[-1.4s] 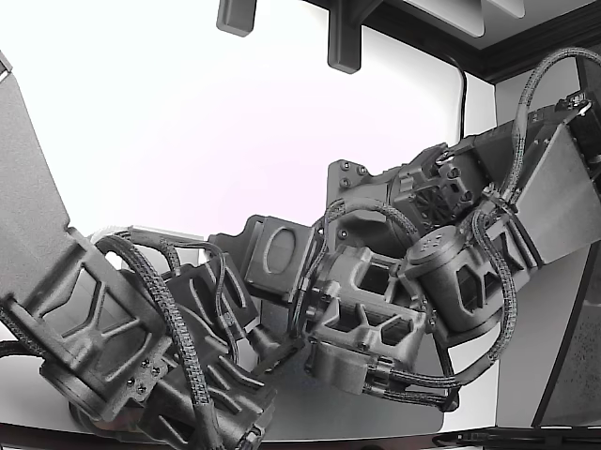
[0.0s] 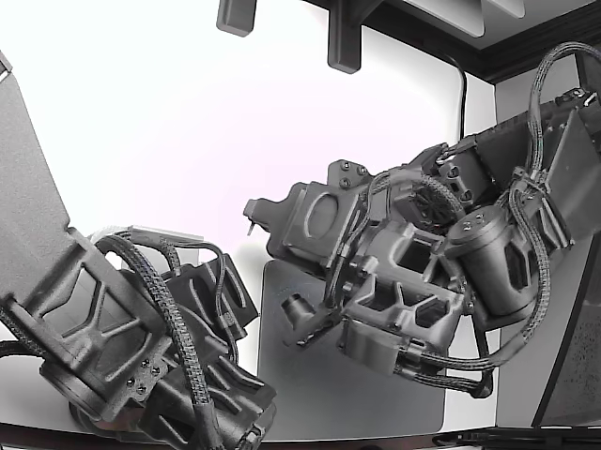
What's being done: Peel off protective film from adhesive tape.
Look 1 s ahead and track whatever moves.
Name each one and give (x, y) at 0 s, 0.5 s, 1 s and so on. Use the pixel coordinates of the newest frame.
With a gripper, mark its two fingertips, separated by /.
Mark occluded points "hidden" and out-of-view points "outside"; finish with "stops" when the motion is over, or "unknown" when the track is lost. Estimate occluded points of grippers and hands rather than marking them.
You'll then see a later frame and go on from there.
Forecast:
small protective film strip: (251, 228) (274, 229) (311, 119)
right gripper: (246, 208)/(250, 217) (276, 181)/(272, 217) (329, 80)/(310, 123)

